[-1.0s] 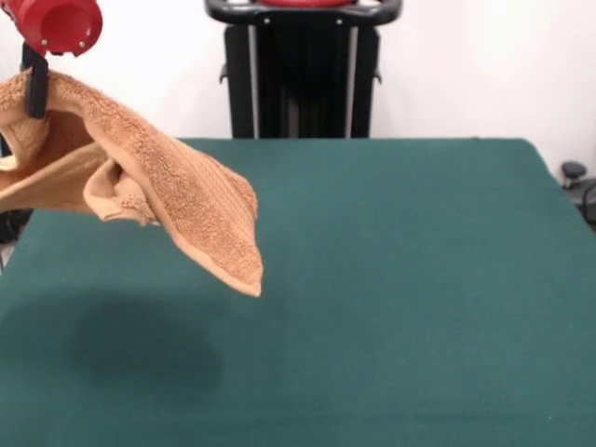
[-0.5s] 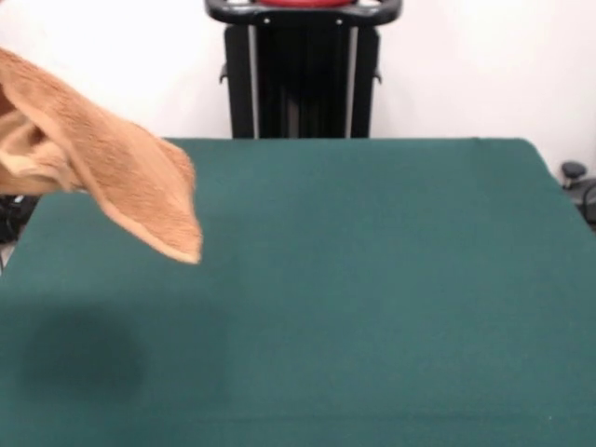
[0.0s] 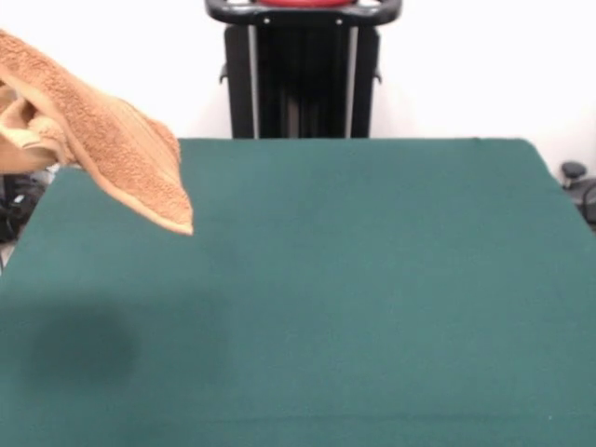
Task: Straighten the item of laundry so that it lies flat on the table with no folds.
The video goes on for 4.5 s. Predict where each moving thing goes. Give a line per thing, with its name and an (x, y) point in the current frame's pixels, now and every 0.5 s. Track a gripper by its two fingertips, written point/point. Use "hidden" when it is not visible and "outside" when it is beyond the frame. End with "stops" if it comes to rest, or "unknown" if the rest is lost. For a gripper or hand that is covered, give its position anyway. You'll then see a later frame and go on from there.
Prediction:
orange towel: (47, 124) (82, 127) (127, 139) (172, 147) (197, 152) (193, 148) (201, 156) (253, 237) (273, 242) (274, 170)
gripper: outside outside (45, 82)/(45, 82) (124, 95)/(123, 95) (159, 100)/(159, 99) (146, 97)/(145, 97) (158, 106)/(157, 106) (222, 186)/(222, 186) (246, 232)/(245, 232) (240, 116)/(240, 116)

